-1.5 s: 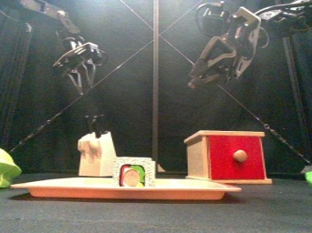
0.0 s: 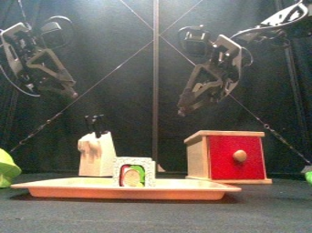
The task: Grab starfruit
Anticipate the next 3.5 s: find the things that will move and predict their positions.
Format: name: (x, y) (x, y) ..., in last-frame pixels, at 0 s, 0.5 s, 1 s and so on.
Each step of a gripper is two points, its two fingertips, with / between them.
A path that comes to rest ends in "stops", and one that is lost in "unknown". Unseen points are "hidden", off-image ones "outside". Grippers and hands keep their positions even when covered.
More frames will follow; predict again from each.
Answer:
left gripper: (75, 97)/(76, 95) (41, 107)/(45, 105) (14, 115)/(20, 114) outside outside (0, 151)/(14, 147) (0, 165)/(9, 162) (0, 171)/(8, 168)
right gripper: (182, 115)/(179, 112) (177, 115)/(175, 112) (174, 115)/(171, 112) stops

